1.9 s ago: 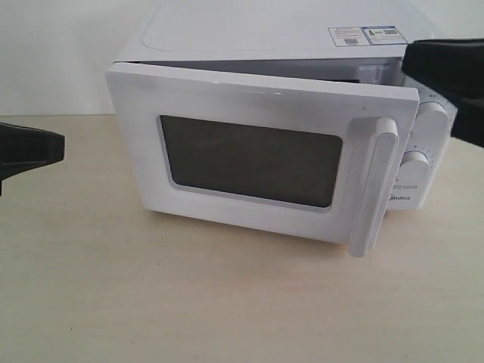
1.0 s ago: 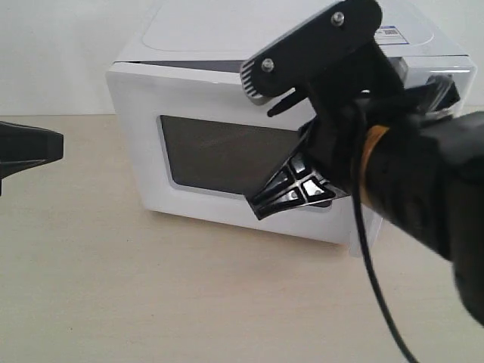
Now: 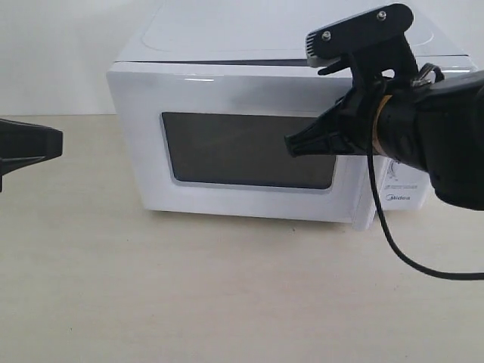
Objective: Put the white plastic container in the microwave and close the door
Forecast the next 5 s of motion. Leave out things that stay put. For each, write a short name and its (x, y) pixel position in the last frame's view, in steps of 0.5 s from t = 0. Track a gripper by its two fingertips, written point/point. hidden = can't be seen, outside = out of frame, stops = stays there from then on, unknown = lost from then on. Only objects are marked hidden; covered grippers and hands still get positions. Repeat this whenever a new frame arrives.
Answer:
robot's right gripper: (340, 114)/(341, 114) (350, 109)/(350, 109) (349, 100)/(349, 100) (347, 99)/(347, 99) (315, 89)/(315, 89) (307, 73)/(308, 73) (323, 70)/(323, 69) (336, 49)/(336, 49) outside outside outside

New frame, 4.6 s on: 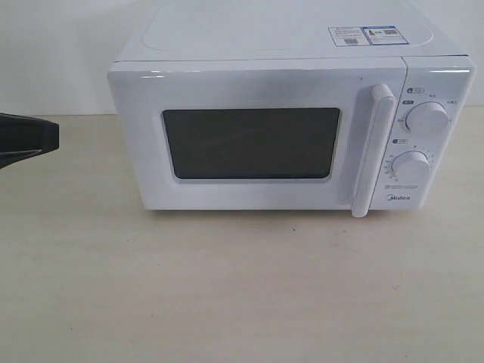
robot's left gripper: (56, 134)/(58, 135) (56, 134)/(58, 135) (56, 134)/(58, 135) (56, 134)/(58, 135) (56, 134)/(58, 135) (56, 134)/(58, 135) (56, 133)/(58, 134) (45, 124)/(48, 125) outside outside outside

